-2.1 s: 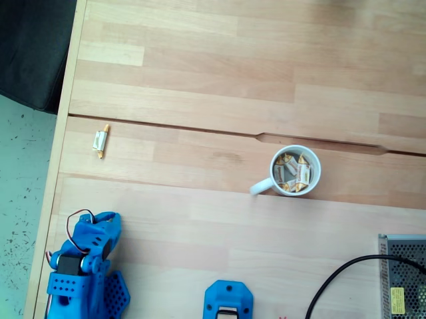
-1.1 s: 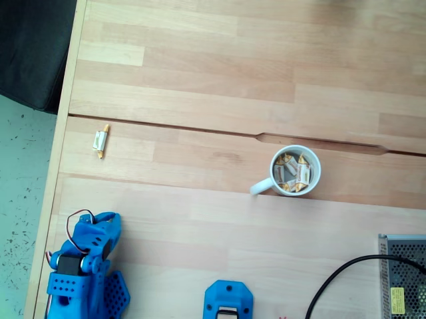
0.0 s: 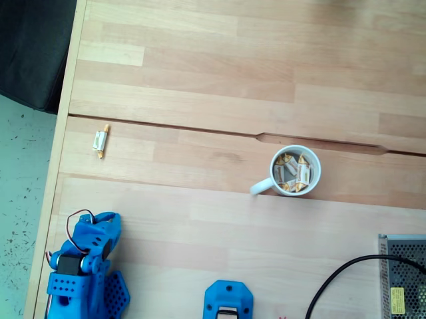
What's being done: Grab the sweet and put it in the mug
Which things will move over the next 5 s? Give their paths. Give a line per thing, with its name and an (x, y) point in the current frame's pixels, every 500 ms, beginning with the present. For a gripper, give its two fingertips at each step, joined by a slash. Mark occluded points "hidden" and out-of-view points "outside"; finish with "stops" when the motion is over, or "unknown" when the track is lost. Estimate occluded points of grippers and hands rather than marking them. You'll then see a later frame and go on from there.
white mug holding sweets: (293, 171) (293, 171) (293, 171) (269, 170) (245, 168) (226, 166) stops
gripper: (117, 216)/(117, 216) (117, 216)/(117, 216) (117, 216)/(117, 216) (117, 216)/(117, 216) (117, 216)/(117, 216) (117, 216)/(117, 216) (117, 216)/(117, 216) (117, 216)/(117, 216) (112, 203)/(112, 203) (112, 178)/(112, 178) (103, 157)/(103, 157)

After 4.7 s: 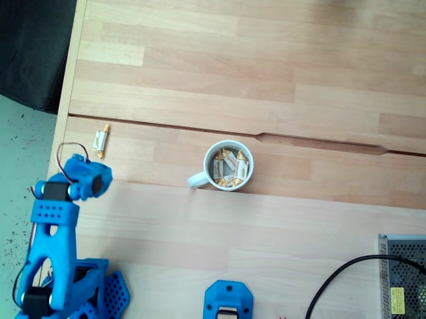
white and gold wrapped sweet: (101, 141) (101, 141) (101, 141) (101, 141) (101, 141) (101, 141) (101, 141) (104, 142) (107, 141) (98, 123) (111, 123)
gripper: (107, 167)/(107, 167) (104, 157)/(96, 151) (99, 140)/(82, 134) (94, 146)/(78, 142) (106, 145)/(90, 140) (109, 150)/(93, 145) (111, 140)/(95, 135) (112, 141)/(100, 137) (111, 141)/(107, 139) (91, 107)/(86, 106) (120, 103)/(115, 101)

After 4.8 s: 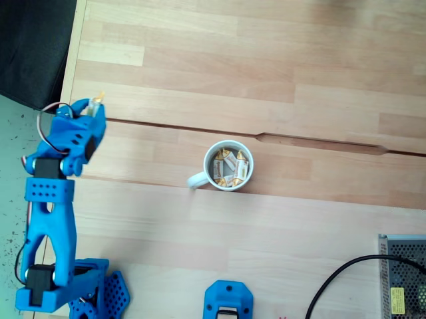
white and gold wrapped sweet: (93, 112) (139, 140) (185, 168) (199, 178) (208, 176) (231, 170) (234, 168) (233, 167) stops
gripper: (98, 101)/(93, 99) (142, 111)/(137, 108) (197, 158)/(194, 153) (209, 177)/(206, 172) (218, 173)/(216, 169) (243, 167)/(241, 162) (244, 168)/(242, 163) (244, 168)/(239, 156) (241, 171)/(239, 165) (174, 163)/(174, 163) (132, 190)/(132, 190)

